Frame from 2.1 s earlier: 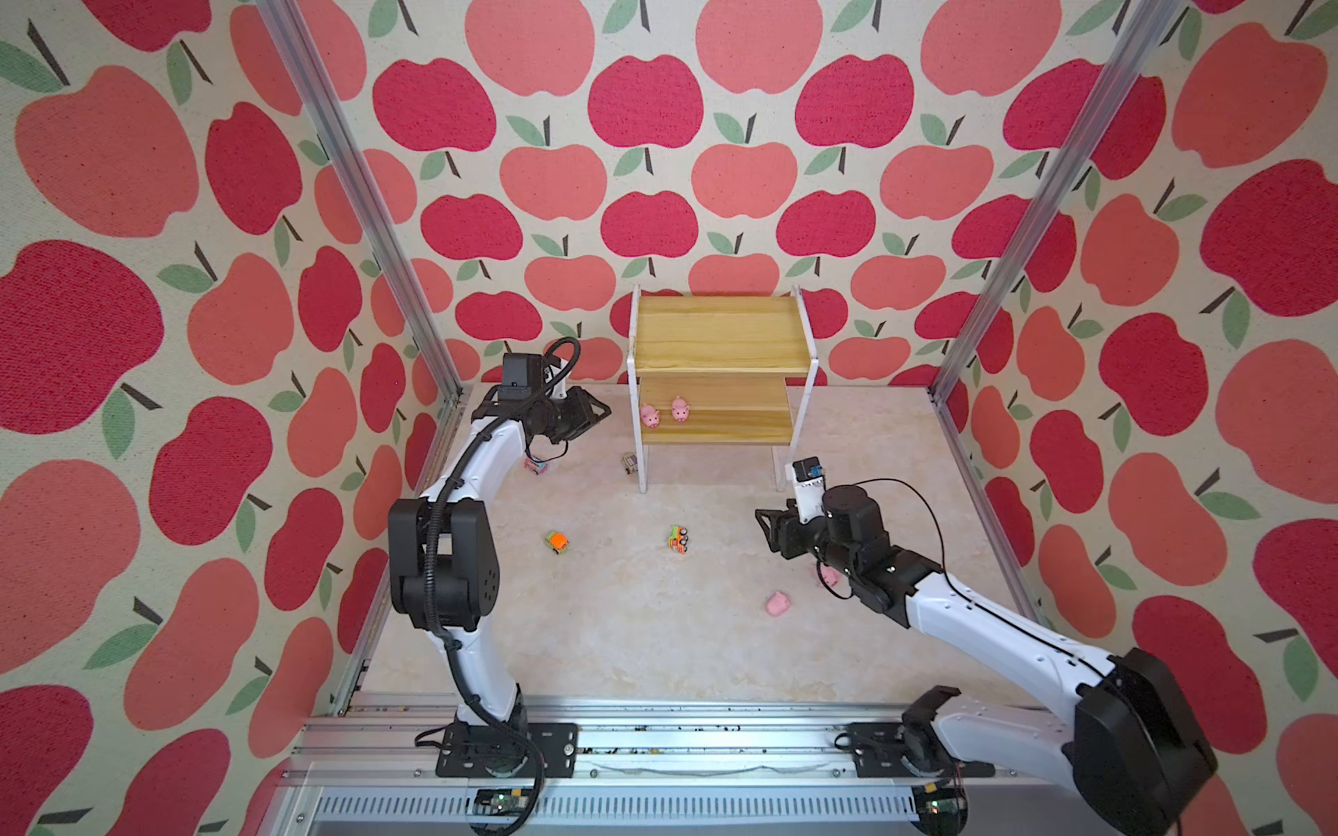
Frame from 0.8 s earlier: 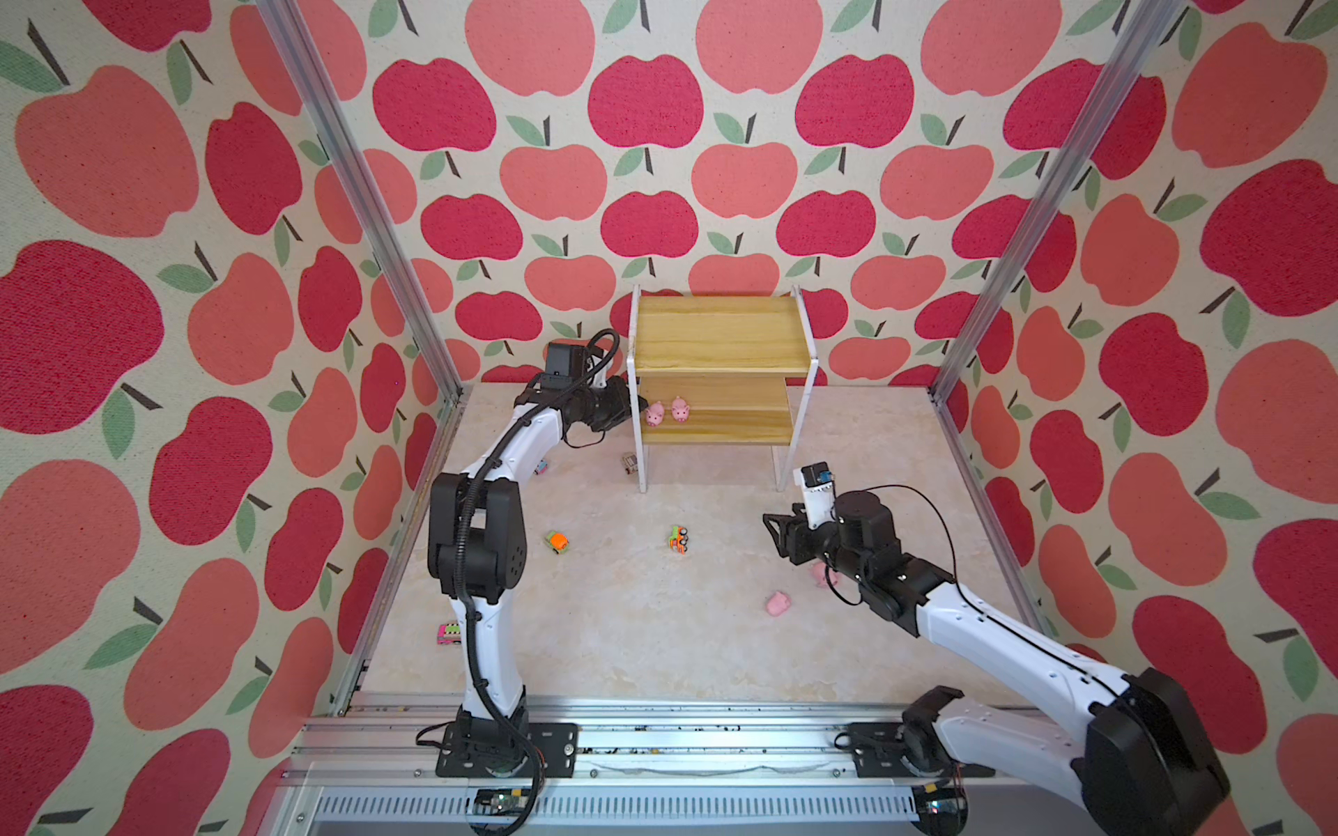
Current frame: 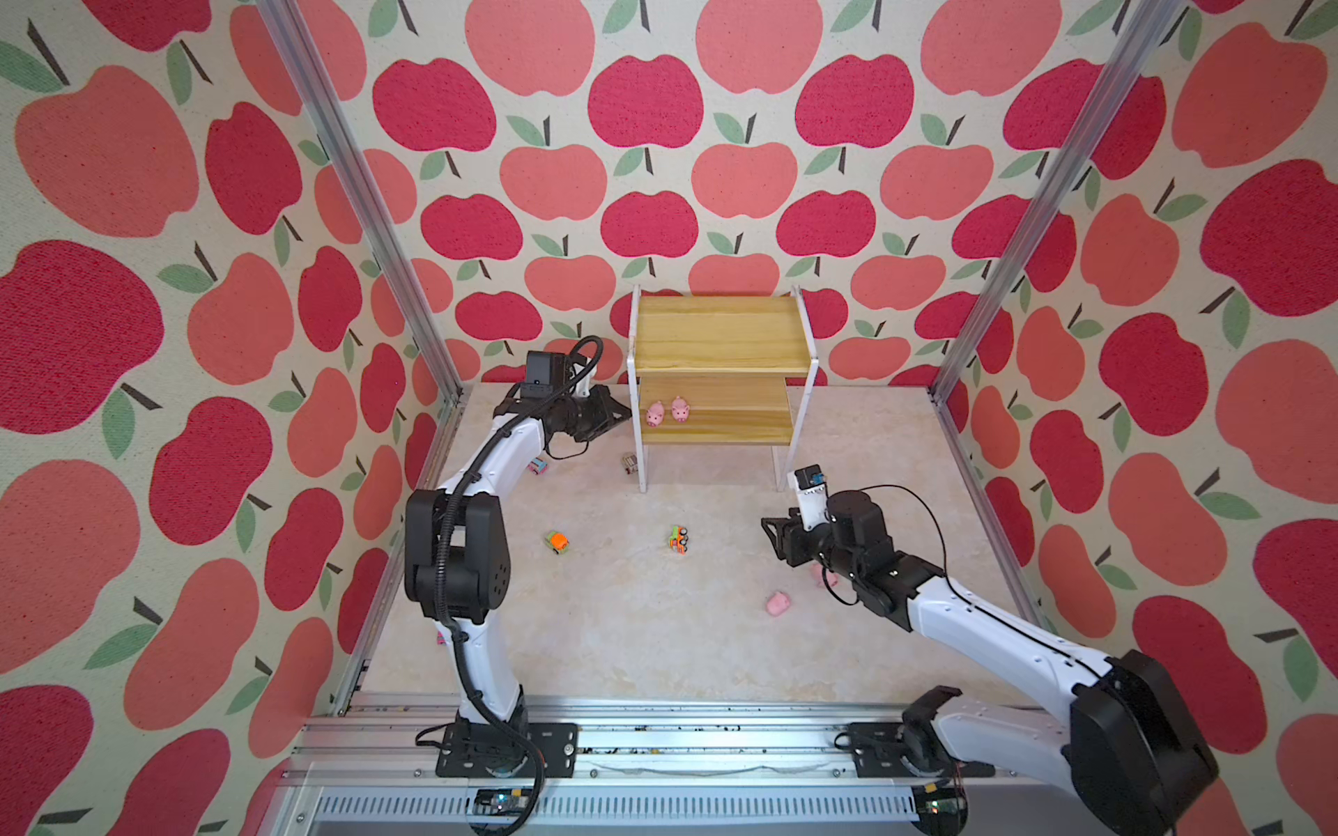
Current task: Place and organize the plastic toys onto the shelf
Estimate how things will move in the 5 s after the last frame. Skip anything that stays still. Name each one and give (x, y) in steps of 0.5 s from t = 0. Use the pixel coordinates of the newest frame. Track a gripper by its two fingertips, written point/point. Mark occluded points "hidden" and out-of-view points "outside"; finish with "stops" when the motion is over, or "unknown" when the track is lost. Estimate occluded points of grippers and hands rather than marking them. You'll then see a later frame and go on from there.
robot's left gripper: (630, 414)/(633, 412) (644, 425)/(645, 424) (649, 423)/(650, 422) (653, 422)/(653, 422) (656, 422)/(657, 421) (653, 420)/(654, 419) (611, 422)/(625, 412) (584, 458)/(606, 448) (576, 467)/(601, 458) stops
robot's right gripper: (762, 522)/(788, 513) (763, 521)/(789, 512) (765, 520)/(791, 511) (765, 520)/(791, 511) (765, 520)/(791, 511) (767, 520)/(793, 512) (775, 548)/(805, 539) (782, 597)/(818, 582) (764, 612)/(798, 589) (767, 618)/(787, 604) (750, 595)/(769, 592)

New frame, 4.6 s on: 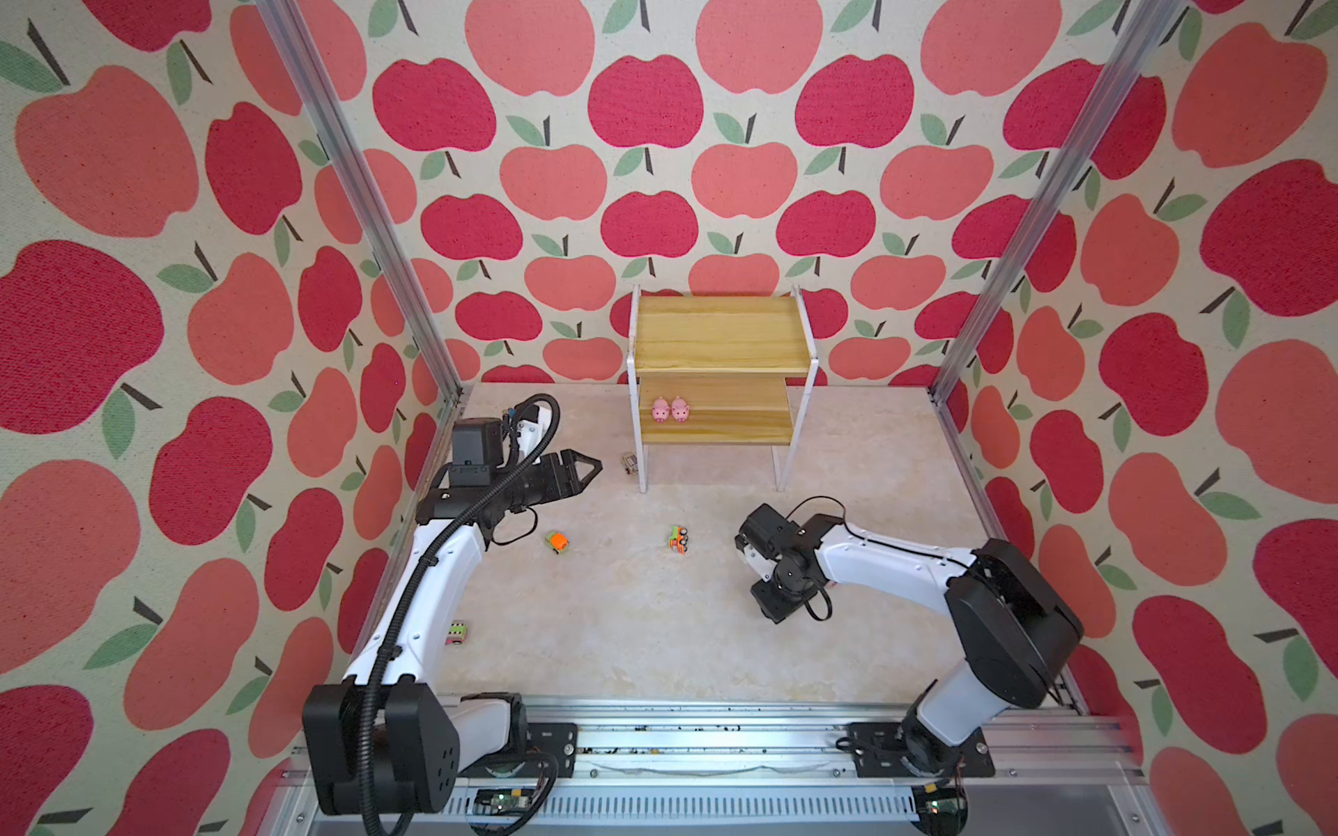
robot's left gripper: (574, 472)/(600, 465) (568, 472)/(594, 464) (566, 474)/(592, 465) (567, 475)/(593, 467) (574, 481)/(602, 475) (577, 484)/(606, 478) (571, 482)/(600, 476) (529, 483)/(561, 471) stops
robot's right gripper: (766, 614)/(783, 601) (742, 589)/(762, 589) (706, 578)/(731, 592) (707, 579)/(744, 585) (717, 588)/(737, 559) (717, 600)/(725, 575) (696, 588)/(701, 579) (613, 570)/(623, 564) (607, 570)/(628, 557) (623, 583)/(640, 559) (618, 583)/(631, 561)

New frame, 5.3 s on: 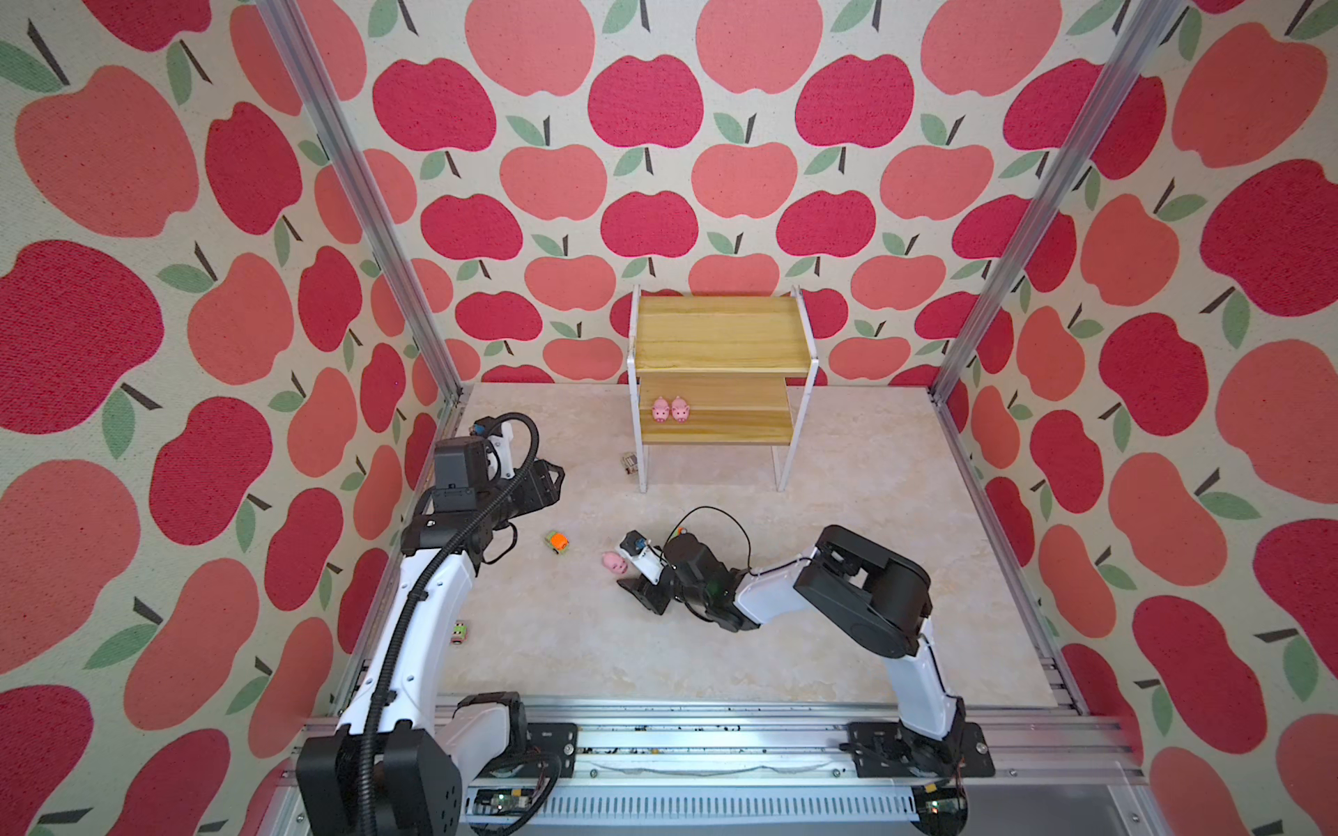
pink toy pig: (615, 562) (610, 562) (606, 558) (637, 520) (667, 482) hidden hidden hidden hidden hidden (707, 403)
robot's left gripper: (528, 483)/(562, 472) (528, 483)/(562, 472) (528, 482)/(562, 471) (531, 482)/(565, 471) (559, 474)/(593, 472) (584, 479)/(619, 489) stops
robot's right gripper: (618, 584)/(631, 563) (614, 578)/(624, 564) (615, 570)/(619, 563) (616, 551)/(620, 546) (664, 500)/(669, 497) (711, 441)/(716, 440) (708, 430)/(714, 429) (703, 419)/(709, 419) (703, 412)/(709, 412) (701, 412)/(713, 411) (707, 425)/(735, 423)

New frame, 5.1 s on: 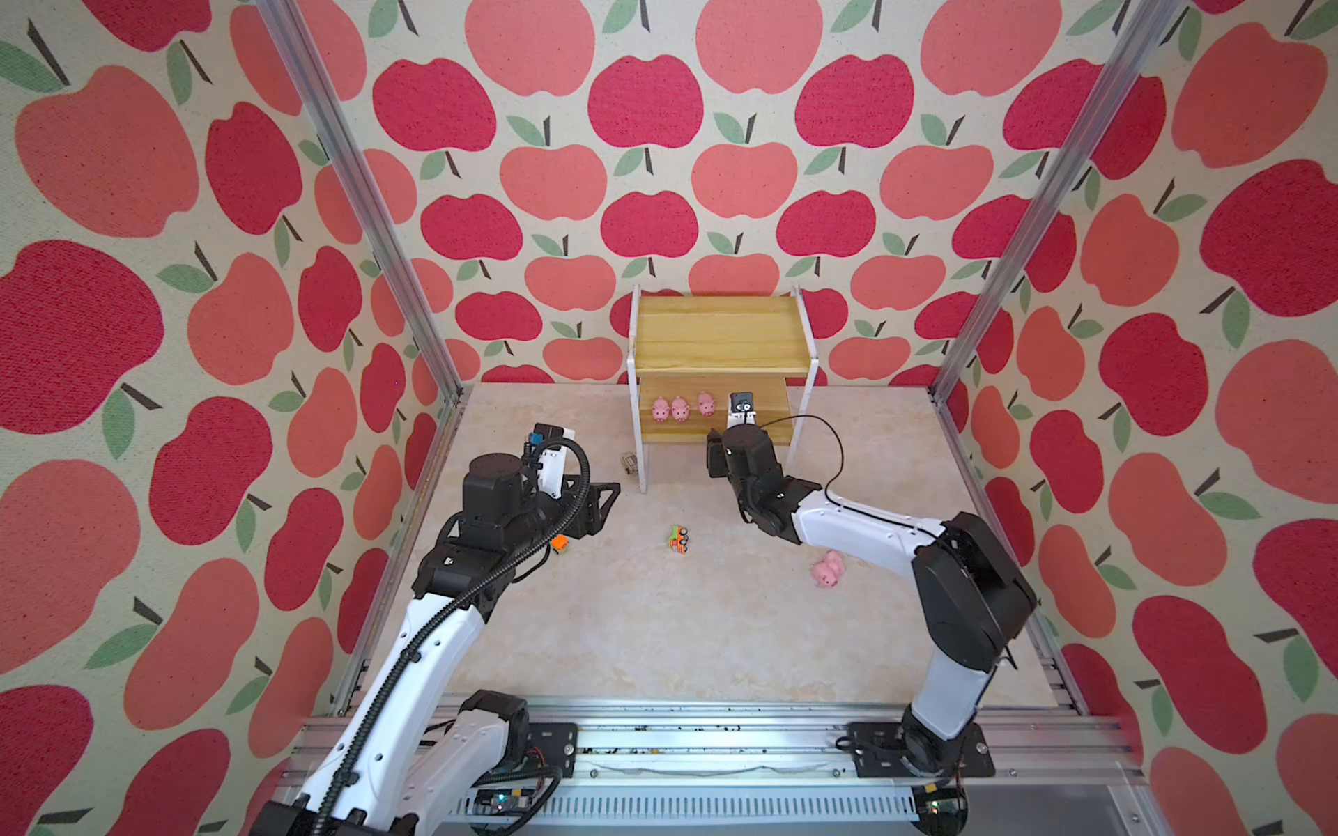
robot's left gripper: (583, 479)/(618, 487) (583, 479)/(618, 488) (603, 494)/(638, 503) (623, 510)/(658, 523) (613, 506)/(649, 518) stops
robot's right gripper: (713, 431)/(743, 429) (718, 447)/(746, 442) (781, 511)/(817, 514) (826, 576)/(864, 586) (820, 587)/(848, 592) (805, 570)/(813, 571) (790, 565)/(802, 568) (772, 567)/(790, 558) (791, 575)/(804, 560) (794, 578)/(801, 570) (781, 567)/(783, 566)

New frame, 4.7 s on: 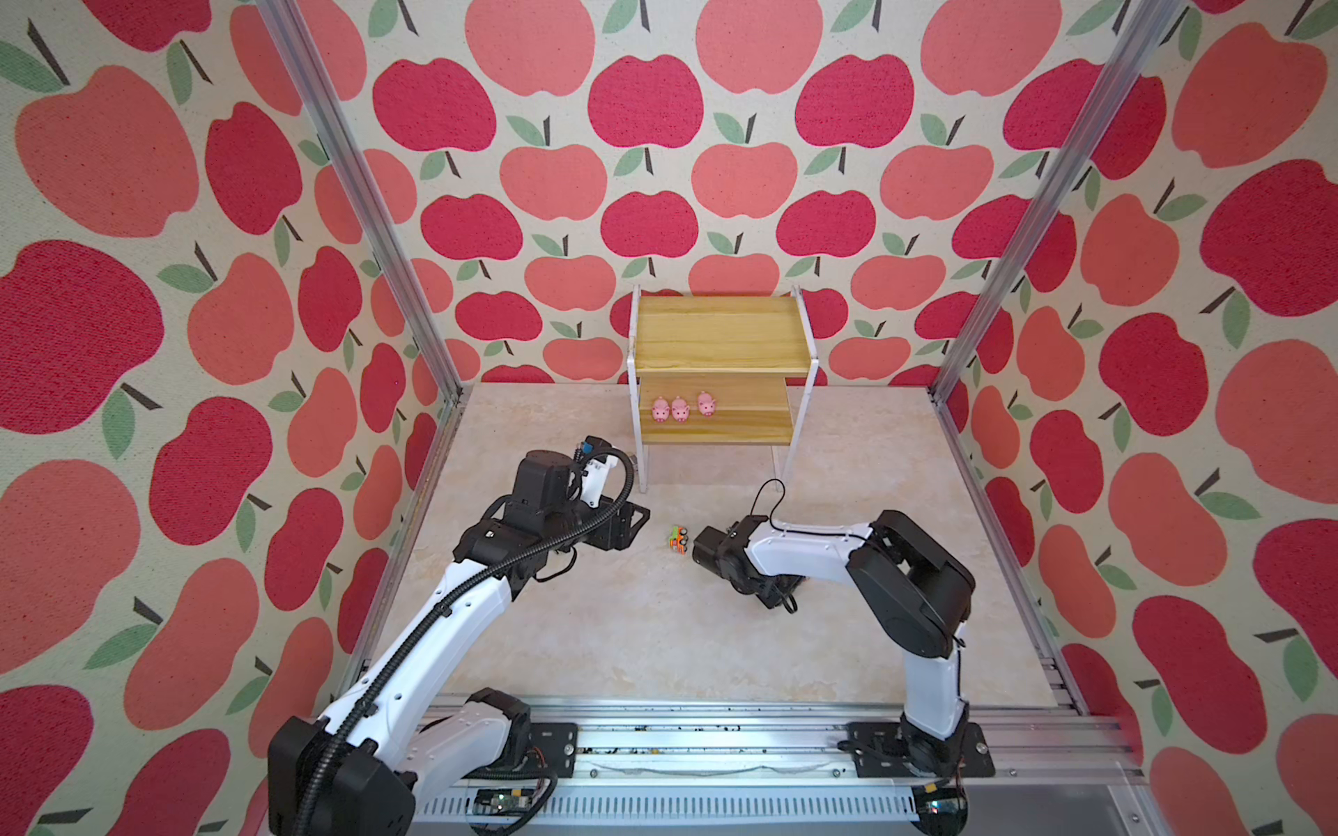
pink toy pig: hidden hidden hidden (788, 568) (786, 571) hidden hidden hidden (746, 558) stops
robot's right gripper: (797, 575)/(800, 572) (761, 561)/(763, 560) (754, 563)/(756, 564) (786, 568)/(800, 574) (791, 563)/(815, 565) (776, 572)/(798, 565) (788, 568)/(791, 568) (754, 556)/(756, 555) (749, 554)/(760, 557) (749, 571)/(772, 565) (745, 578)/(763, 569)

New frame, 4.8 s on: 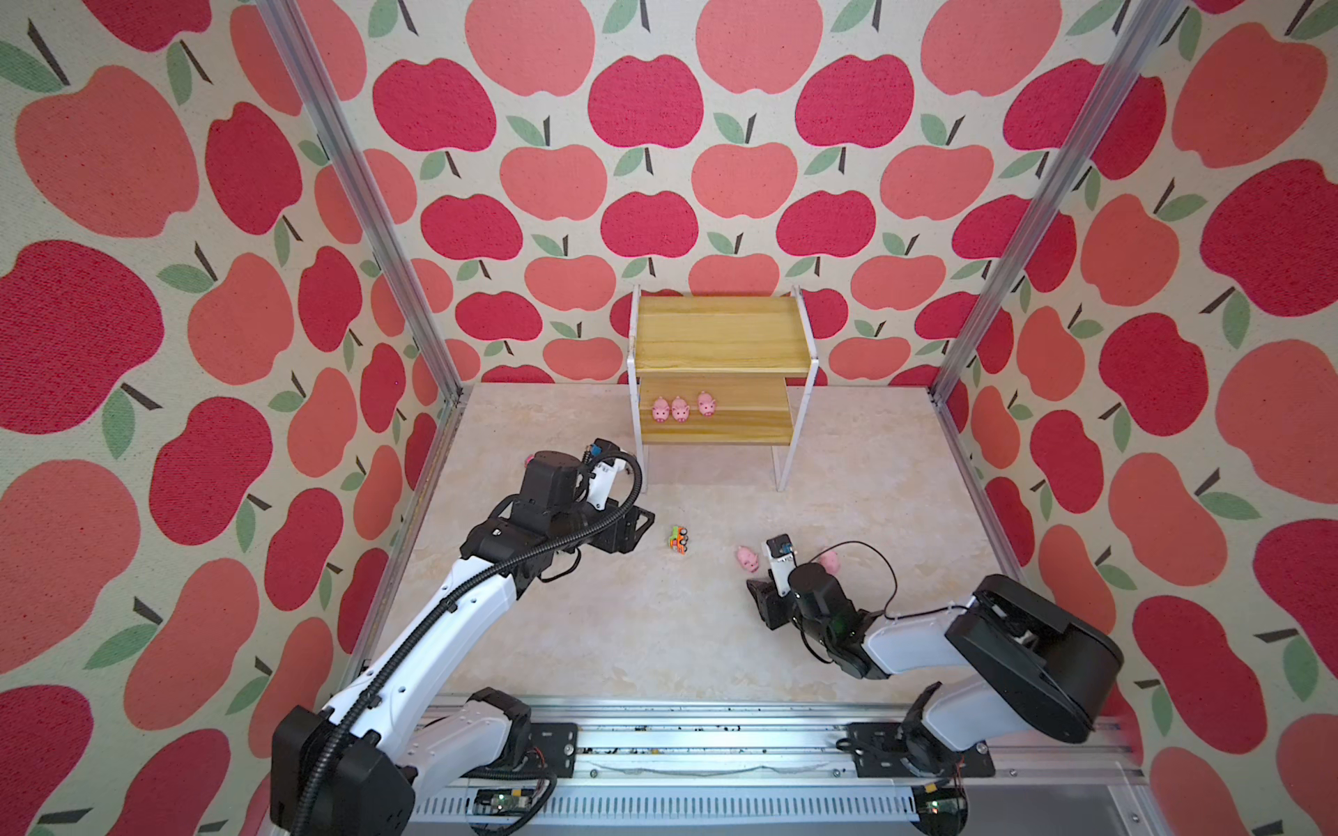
pink toy pig: (746, 558) (742, 553) (733, 519) (721, 464) hidden hidden hidden hidden (736, 403) stops
robot's left gripper: (619, 506)/(653, 518) (624, 506)/(658, 522) (626, 503)/(660, 521) (618, 496)/(653, 513) (606, 491)/(643, 505) (599, 487)/(636, 500) (598, 487)/(635, 499) (596, 484)/(633, 495) (596, 482)/(633, 494) (594, 484)/(637, 496) (582, 488)/(623, 490)
robot's right gripper: (748, 584)/(769, 575) (745, 570)/(752, 567) (741, 545)/(743, 544) (721, 463)/(723, 463) (729, 442)/(731, 441) (735, 425)/(737, 425) (737, 415)/(740, 415) (730, 409)/(746, 410) (736, 428)/(768, 429) (754, 485)/(789, 483) (825, 471)/(851, 478)

